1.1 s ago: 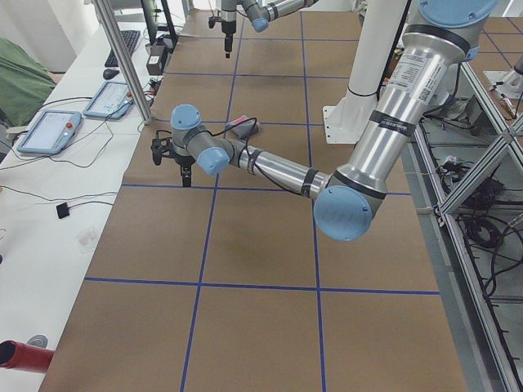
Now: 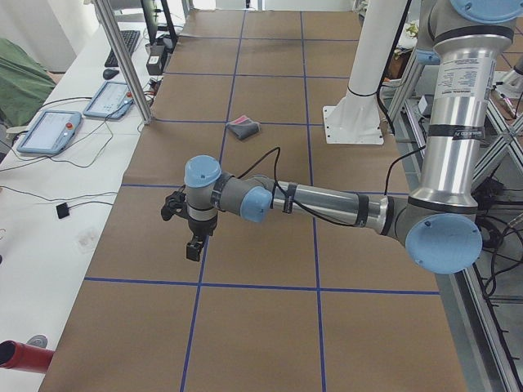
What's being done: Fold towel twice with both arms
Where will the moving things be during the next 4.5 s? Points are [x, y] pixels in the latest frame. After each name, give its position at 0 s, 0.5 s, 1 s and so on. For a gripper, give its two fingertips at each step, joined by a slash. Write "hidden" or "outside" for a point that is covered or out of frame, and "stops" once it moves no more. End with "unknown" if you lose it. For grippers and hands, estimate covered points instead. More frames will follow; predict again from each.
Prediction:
robot's left gripper: [196, 259]/[209, 236] [206, 274]/[218, 250] [222, 276]/[231, 250] [242, 274]/[248, 246] [240, 278]/[246, 251] [229, 277]/[237, 250] [227, 275]/[235, 247] stops
robot's right gripper: [248, 11]/[246, 2] [255, 7]/outside [256, 6]/outside [259, 1]/outside [262, 3]/outside [262, 3]/outside [259, 3]/outside [258, 7]/[258, 1] stops

